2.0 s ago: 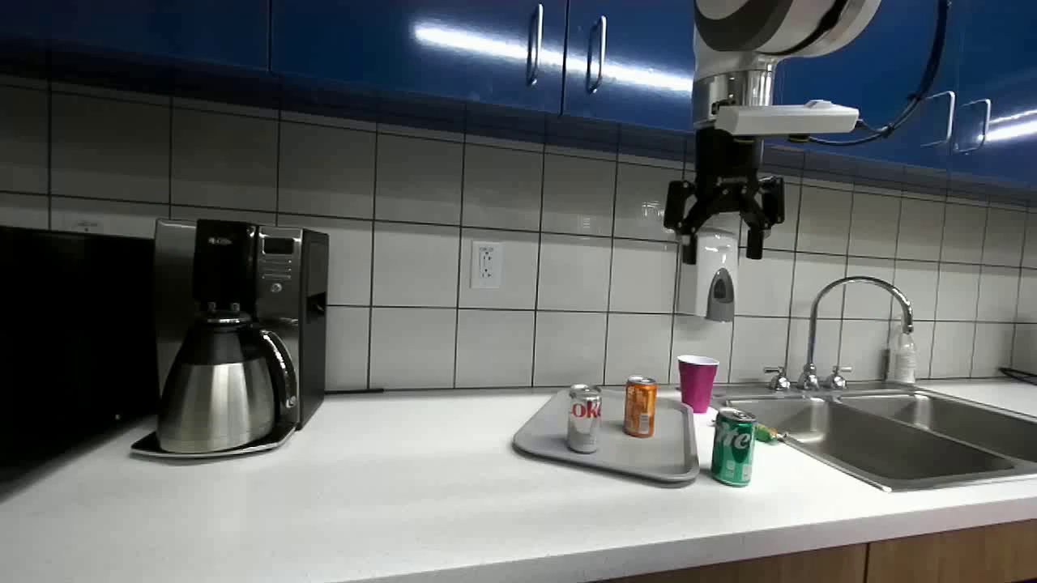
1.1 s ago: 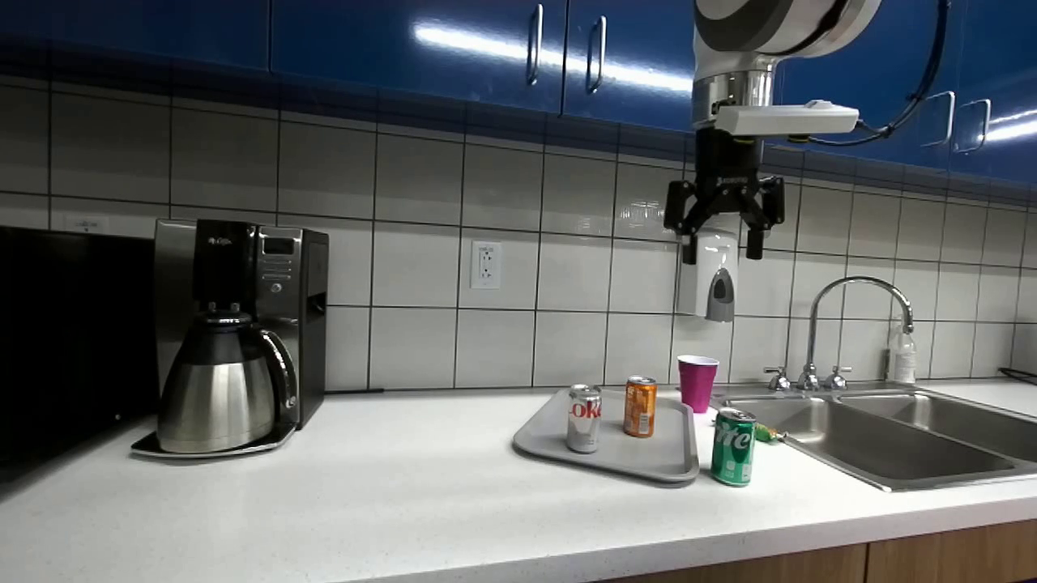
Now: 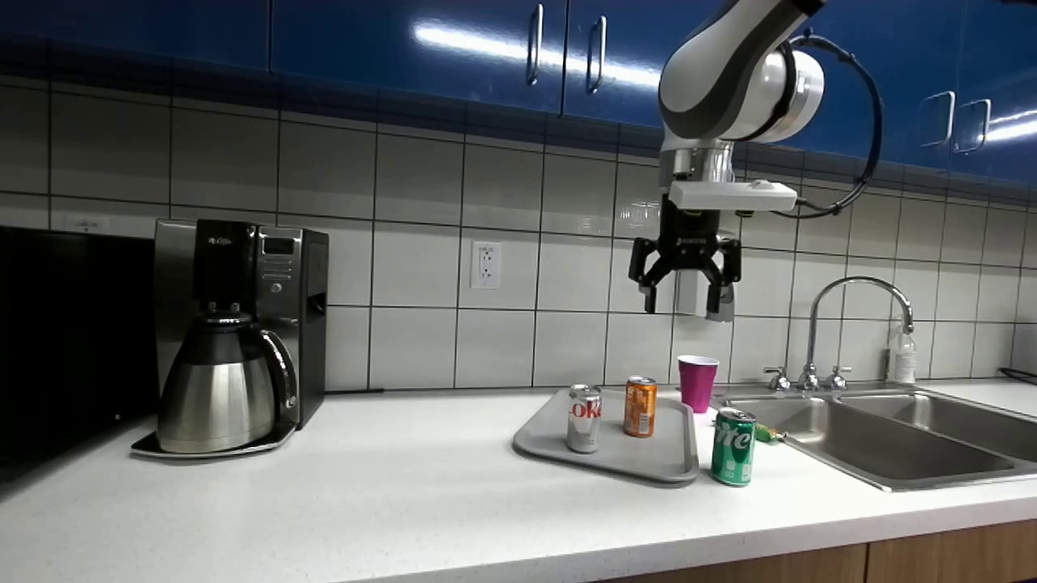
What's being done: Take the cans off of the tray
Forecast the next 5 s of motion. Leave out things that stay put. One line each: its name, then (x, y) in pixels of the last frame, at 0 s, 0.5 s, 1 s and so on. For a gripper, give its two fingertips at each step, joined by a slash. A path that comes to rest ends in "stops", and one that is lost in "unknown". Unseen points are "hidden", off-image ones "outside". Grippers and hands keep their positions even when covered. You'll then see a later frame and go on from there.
gripper: (708, 310)/(653, 312) (705, 319)/(649, 319) (696, 333)/(641, 333) (691, 347)/(637, 346) (683, 356)/(631, 355) (681, 361)/(630, 360) (680, 366)/(630, 365) (677, 375)/(630, 374) (673, 383)/(627, 384) (667, 388)/(622, 389) (663, 391)/(619, 392)

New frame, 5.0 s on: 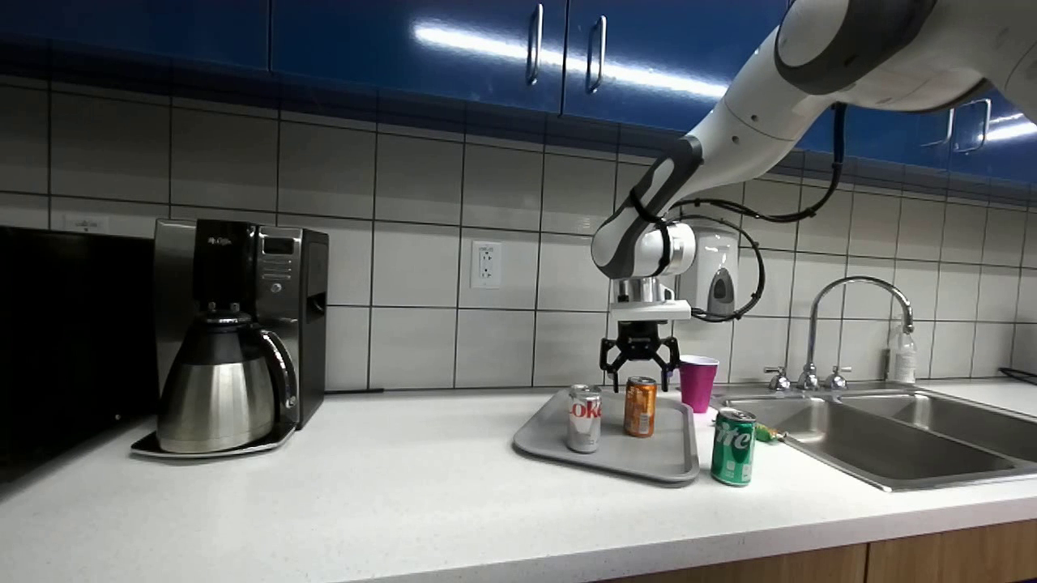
orange soda can: (640, 406) (639, 406) (641, 405) (649, 400) (656, 395) (675, 394) (701, 395) (721, 402) (727, 407) (732, 413) (732, 418)
gripper: (663, 391)/(619, 392) (655, 395)/(626, 396) (654, 394)/(625, 395) (654, 388)/(625, 390) (668, 382)/(638, 384) (694, 382)/(663, 384) (720, 382)/(688, 383) (739, 391)/(707, 391) (746, 397)/(713, 397) (751, 401)/(717, 401) (759, 396)/(709, 396)

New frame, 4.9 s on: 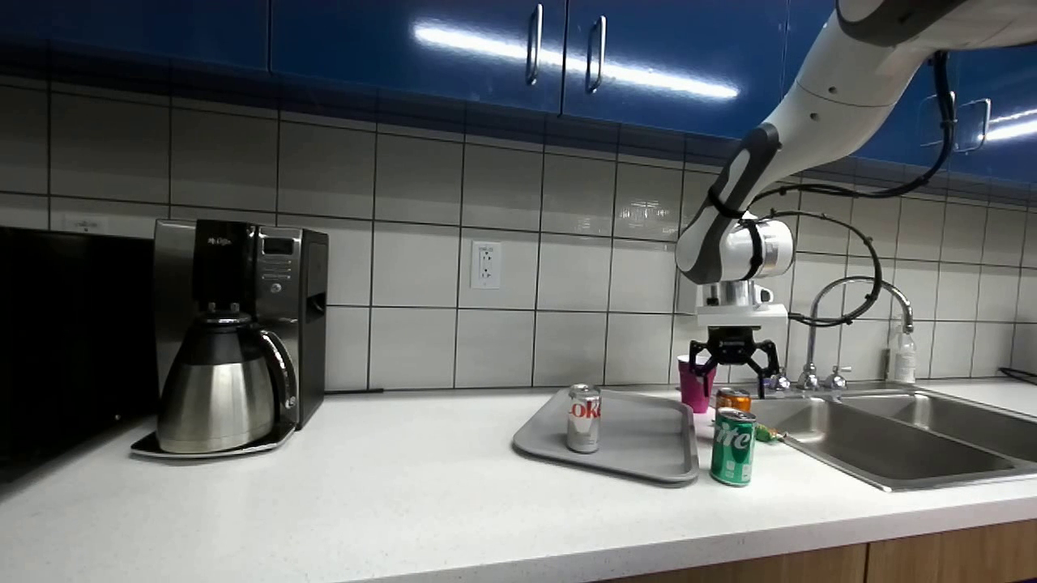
gripper: (759, 396)/(710, 396) (759, 386)/(709, 385) (760, 371)/(711, 369) (746, 357)/(698, 357) (715, 349)/(669, 350) (691, 348)/(645, 349) (668, 348)/(623, 350) (642, 349)/(597, 352) (619, 360)/(572, 364) (623, 372)/(576, 378) (624, 386)/(578, 393)

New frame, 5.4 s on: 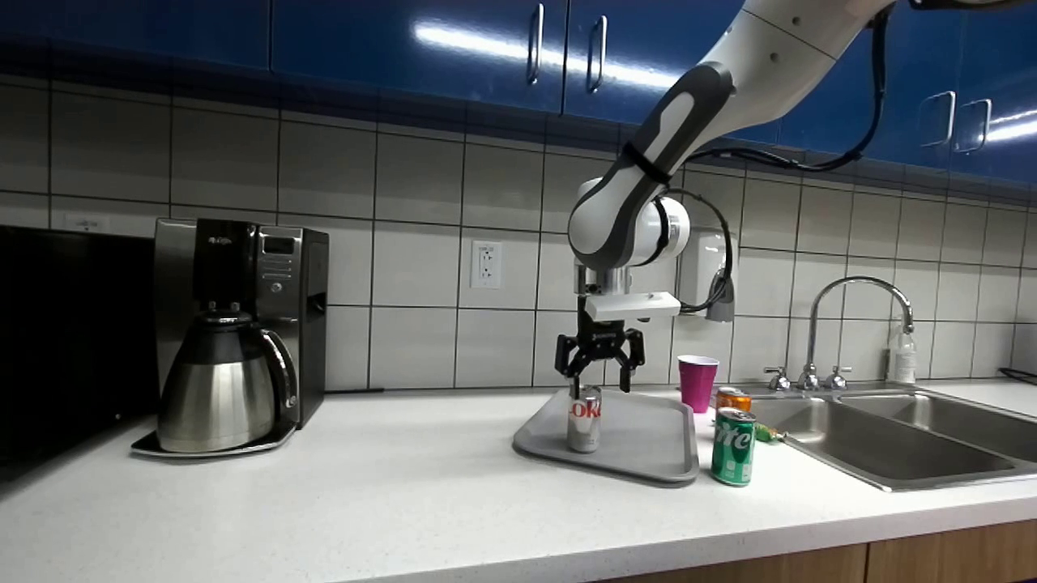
silver Diet Coke can: (583, 419) (583, 419) (584, 419) (585, 418) (587, 418) (582, 416) (570, 413) (557, 414) (548, 416) (540, 425) (538, 438)
gripper: (622, 390)/(578, 398) (615, 393)/(573, 402) (612, 400)/(572, 410) (608, 404)/(570, 414) (601, 410)/(575, 417) (597, 408)/(571, 415) (582, 402)/(555, 409) (569, 403)/(542, 411) (561, 405)/(533, 414) (556, 414)/(527, 423) (555, 428)/(525, 438)

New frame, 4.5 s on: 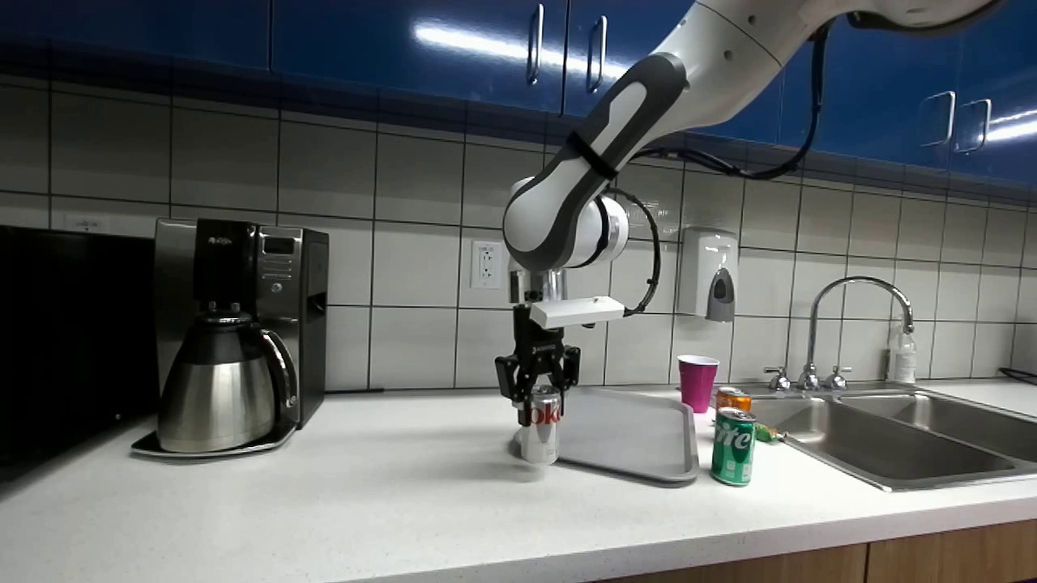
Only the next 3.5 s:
silver Diet Coke can: (540, 426) (538, 439) (537, 451) (542, 456) stops
gripper: (556, 415)/(527, 424) (554, 429)/(525, 439) (554, 438)/(523, 448) (559, 438)/(520, 449) (562, 427)/(514, 440) (560, 403)/(512, 413) (568, 383)/(520, 391) (590, 371)/(540, 376)

